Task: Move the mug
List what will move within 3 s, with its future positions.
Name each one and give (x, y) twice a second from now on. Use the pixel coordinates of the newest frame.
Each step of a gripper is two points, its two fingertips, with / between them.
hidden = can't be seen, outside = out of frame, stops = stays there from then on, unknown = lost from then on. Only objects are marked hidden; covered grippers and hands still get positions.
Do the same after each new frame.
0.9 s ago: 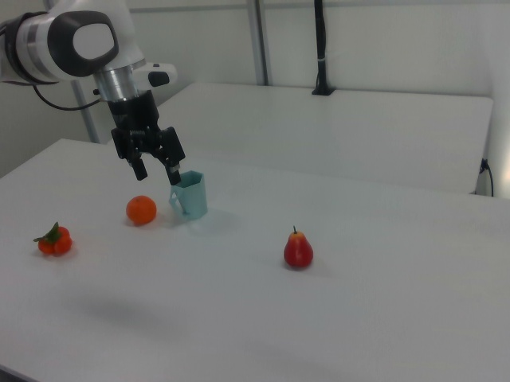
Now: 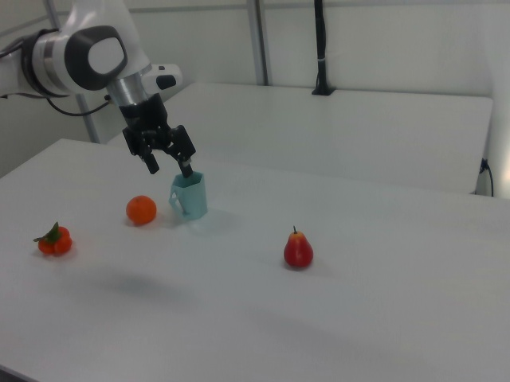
light blue mug: (189, 196) (189, 195) (188, 195) (190, 194) (197, 198) (196, 226) (195, 254)
gripper: (188, 176)/(158, 172) (180, 183)/(153, 178) (185, 208)/(161, 201) (182, 206)/(175, 204) (196, 206)/(189, 204) (202, 226)/(196, 225) (188, 265)/(179, 261)

